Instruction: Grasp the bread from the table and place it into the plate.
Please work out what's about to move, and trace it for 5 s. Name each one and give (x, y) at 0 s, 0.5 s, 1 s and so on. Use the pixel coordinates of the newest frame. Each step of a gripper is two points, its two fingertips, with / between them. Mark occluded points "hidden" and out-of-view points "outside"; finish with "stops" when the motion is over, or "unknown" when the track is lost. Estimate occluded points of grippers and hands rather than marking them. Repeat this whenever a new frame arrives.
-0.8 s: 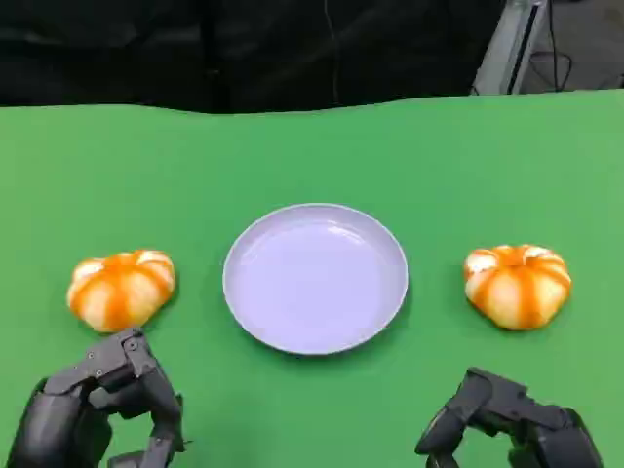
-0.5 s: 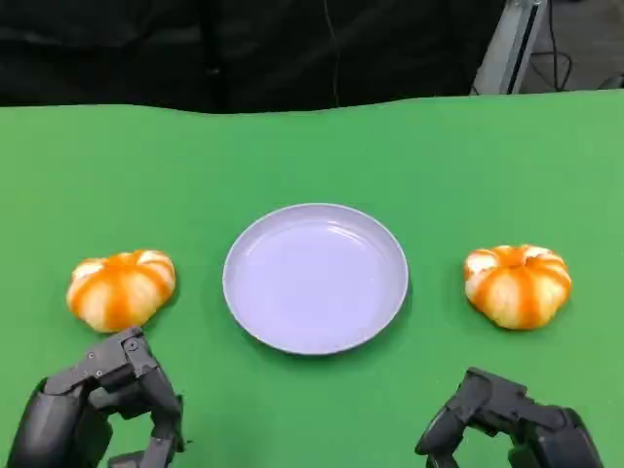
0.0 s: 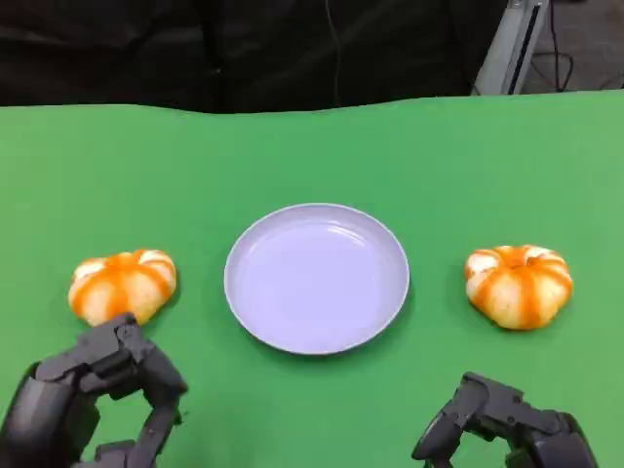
orange striped bread roll: (121, 291) (121, 291) (121, 291) (123, 291) (127, 294) (163, 247) (224, 201) (263, 217) (285, 259) (307, 301) (307, 301)
left gripper: (172, 402)/(181, 394) (171, 398)/(192, 286) (140, 355)/(165, 259) (123, 328)/(147, 249) (126, 325)/(145, 262) (163, 279)/(177, 216) (220, 239)/(239, 169) (256, 245)/(284, 166) (280, 267)/(316, 175) (304, 290)/(347, 183) (313, 297)/(333, 176)

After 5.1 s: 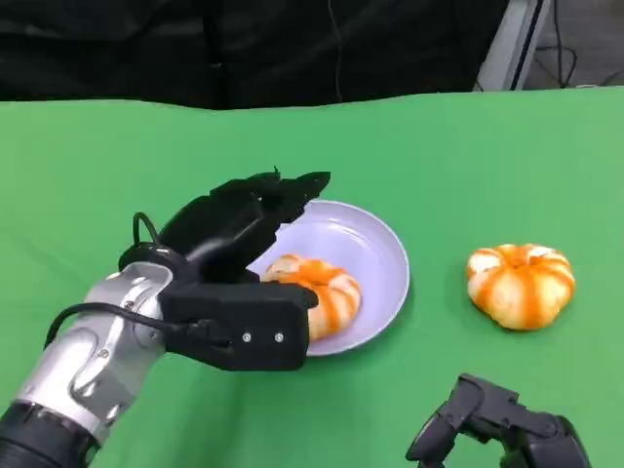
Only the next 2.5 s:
orange striped bread roll: (307, 301) (321, 299) (307, 301) stops
left gripper: (316, 299)/(331, 175) (233, 331)/(245, 207) (202, 344)/(222, 292) (195, 365)/(207, 353) (188, 385)/(192, 415) (183, 398)/(182, 452)
right gripper: (423, 464)/(409, 456) (419, 461)/(405, 453) (425, 465)/(410, 457) (429, 464)/(415, 456) (433, 462)/(419, 454) (436, 461)/(422, 453)

